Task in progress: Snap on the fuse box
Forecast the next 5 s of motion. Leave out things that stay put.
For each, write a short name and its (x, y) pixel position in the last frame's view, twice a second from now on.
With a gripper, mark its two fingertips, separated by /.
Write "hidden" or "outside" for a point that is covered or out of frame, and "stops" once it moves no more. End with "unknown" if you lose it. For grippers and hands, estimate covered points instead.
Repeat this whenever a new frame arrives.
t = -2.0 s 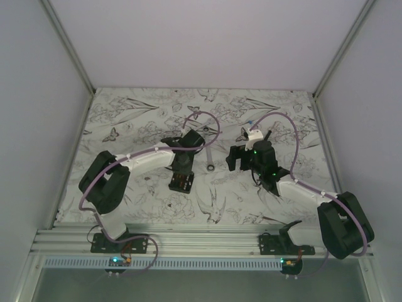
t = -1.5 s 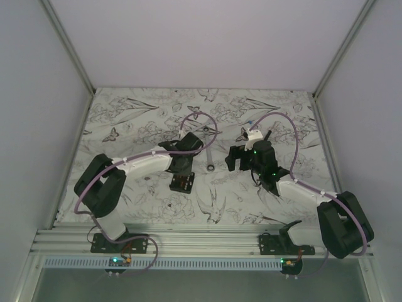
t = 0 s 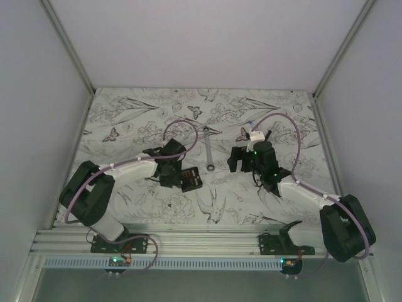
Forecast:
robot's left gripper: (172, 186)/(179, 186) (169, 182)/(183, 181) (152, 180)/(173, 178) (147, 181)/(168, 180) stops
robot's right gripper: (228, 160)/(247, 157) (237, 154)/(257, 153) (255, 155)/(274, 158) (257, 161)/(276, 165) (255, 167)/(274, 170) (269, 159)/(280, 161) (272, 159)/(281, 161) (275, 164)/(284, 166) (272, 157)/(280, 158) (272, 160)/(280, 161) (273, 161)/(280, 162)

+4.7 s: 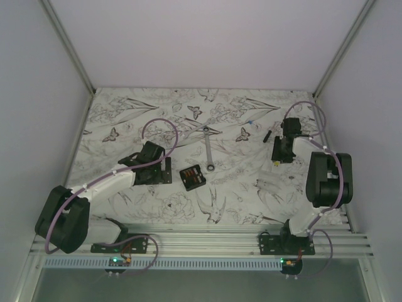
robot's left gripper: (148, 182)/(169, 180) (148, 182)/(169, 181) (148, 182)/(169, 181) (148, 182)/(170, 181) (152, 181)/(173, 179) (153, 179)/(174, 177) (153, 179)/(174, 177) (153, 178)/(174, 176) (153, 178)/(174, 176) (153, 178)/(174, 176) (160, 177)/(180, 175)
robot's right gripper: (273, 161)/(280, 162) (273, 161)/(280, 163) (274, 162)/(279, 163) (273, 162)/(276, 163) (255, 152)/(259, 153) (265, 155)/(273, 156) (267, 161)/(275, 161) (267, 161)/(274, 161) (267, 162)/(273, 162) (267, 162)/(271, 162) (256, 154)/(260, 155)

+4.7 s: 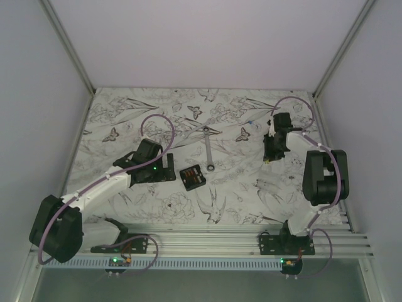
yellow blade fuse: (267, 162) hidden hidden hidden hidden hidden hidden (197, 166) (201, 169) stops
robot's left gripper: (154, 179)/(175, 177) (172, 173)/(191, 173) (192, 160)/(207, 162) (199, 154)/(206, 156) (201, 155)/(205, 155) (202, 155)/(203, 155) (194, 155)/(194, 155) (198, 170)/(198, 170) (203, 174)/(203, 174) stops
robot's right gripper: (264, 160)/(268, 160) (243, 150)/(246, 150) (213, 148)/(216, 148) (204, 149)/(206, 149) (201, 151)/(203, 151) (199, 151)/(202, 151) (201, 154)/(208, 151) (206, 163)/(208, 153) (204, 172)/(204, 164) (204, 172)/(203, 168) (204, 171)/(204, 171)

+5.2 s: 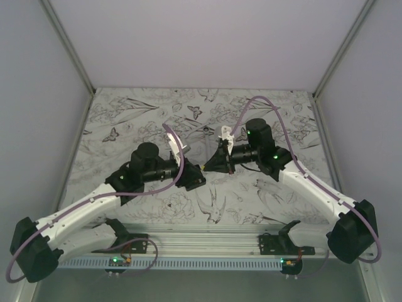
robot's left gripper: (200, 171)/(202, 175) (171, 182)/(180, 184) (172, 186)/(179, 186) (183, 180)/(188, 179) (171, 182)/(182, 179) (146, 181)/(164, 173) (142, 183)/(161, 175) stops
robot's right gripper: (204, 168)/(204, 168) (205, 160)/(205, 160) (205, 163)/(205, 163) (206, 164)/(206, 164) (201, 178)/(201, 178) (198, 175)/(198, 175) stops

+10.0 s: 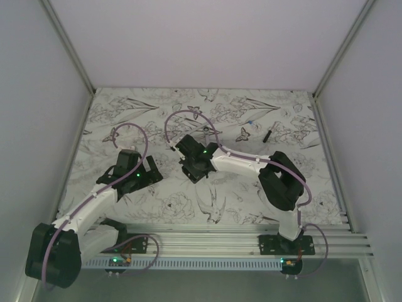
robot's right gripper: (197, 174)/(197, 174) (197, 175)/(197, 175) (197, 174)/(197, 174) (196, 173)/(196, 173) (199, 178)/(201, 176) (207, 162)/(217, 155) (240, 131)/(252, 130) (248, 117)/(258, 117) (249, 120)/(257, 121) (250, 123)/(256, 123) (249, 120)/(259, 120)

